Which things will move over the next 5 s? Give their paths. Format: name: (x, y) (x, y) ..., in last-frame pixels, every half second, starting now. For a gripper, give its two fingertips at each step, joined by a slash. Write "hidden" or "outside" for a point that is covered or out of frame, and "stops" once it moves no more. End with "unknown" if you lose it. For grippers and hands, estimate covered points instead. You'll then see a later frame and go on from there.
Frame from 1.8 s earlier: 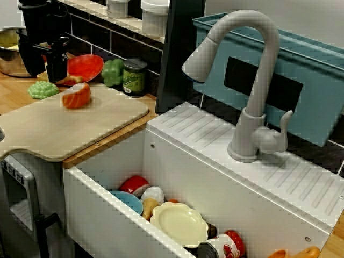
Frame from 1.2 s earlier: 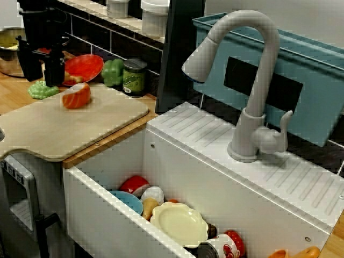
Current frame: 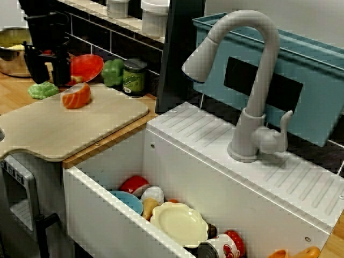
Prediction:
orange salmon sushi: (76, 96) (77, 96) (78, 95) (84, 96) (89, 95) (94, 94) stops
black gripper: (41, 82)/(61, 85) (50, 90)/(70, 93) (54, 95)/(74, 97) (56, 99)/(76, 101) (54, 99)/(74, 100) (53, 99)/(73, 100) (54, 85)/(72, 88) (60, 81)/(70, 86) (68, 80)/(70, 87) (70, 81)/(69, 90) (73, 83)/(74, 92)

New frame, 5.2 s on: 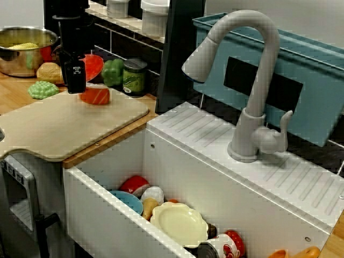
black gripper: (75, 83)/(77, 92) (80, 84)/(82, 94) (78, 71)/(80, 79) (78, 71)/(79, 79) (80, 68)/(82, 75) (83, 65)/(85, 72) (84, 69)/(87, 76) (83, 71)/(83, 78) (86, 70)/(84, 78) (87, 72)/(83, 80) (92, 73)/(87, 81)

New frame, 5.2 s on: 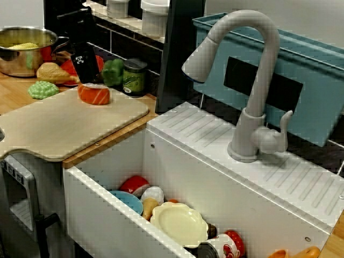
orange salmon sushi: (94, 94) (93, 94) (93, 94) (92, 94) (91, 95) (89, 90) (78, 82) (63, 76) (54, 69) (44, 63) (33, 60)
black gripper: (94, 73)/(89, 82) (95, 76)/(90, 84) (96, 82)/(91, 91) (96, 86)/(93, 95) (97, 92)/(96, 103) (95, 88)/(95, 98) (84, 80)/(84, 89) (70, 74)/(71, 83) (62, 67)/(62, 76) (53, 61)/(53, 70) (43, 59)/(43, 68)

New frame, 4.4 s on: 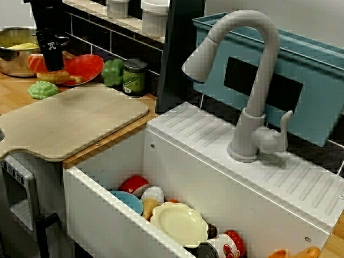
orange salmon sushi: (46, 63) (35, 60) (25, 58) (26, 64) (26, 71) (27, 78) (24, 85) (21, 92) (24, 96) (40, 101) (46, 105)
black gripper: (55, 62)/(55, 70) (45, 60)/(45, 68) (34, 58)/(35, 66) (34, 64)/(32, 73) (34, 71)/(30, 80) (33, 77)/(27, 87) (30, 84)/(23, 95) (27, 92)/(19, 103) (30, 96)/(23, 108) (46, 101)/(42, 113) (54, 105)/(51, 118)

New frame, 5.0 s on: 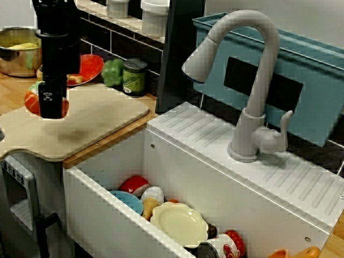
orange salmon sushi: (46, 105) (46, 106) (46, 108) (46, 110) (41, 113) (35, 117) (32, 119) stops
black gripper: (54, 105)/(51, 118) (58, 103)/(54, 116) (62, 101)/(58, 115) (66, 99)/(62, 113) (64, 94)/(60, 107) (61, 87)/(57, 100) (60, 81)/(57, 92) (63, 75)/(61, 85) (70, 73)/(70, 82) (77, 73)/(78, 82) (80, 71)/(82, 80)

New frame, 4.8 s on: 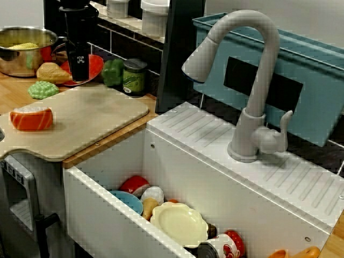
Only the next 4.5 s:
black gripper: (80, 71)/(81, 81) (81, 70)/(84, 79) (83, 69)/(87, 76) (83, 67)/(88, 74) (78, 64)/(82, 71) (73, 61)/(76, 67) (69, 62)/(70, 69) (66, 65)/(67, 72) (71, 72)/(72, 80) (75, 77)/(76, 86)

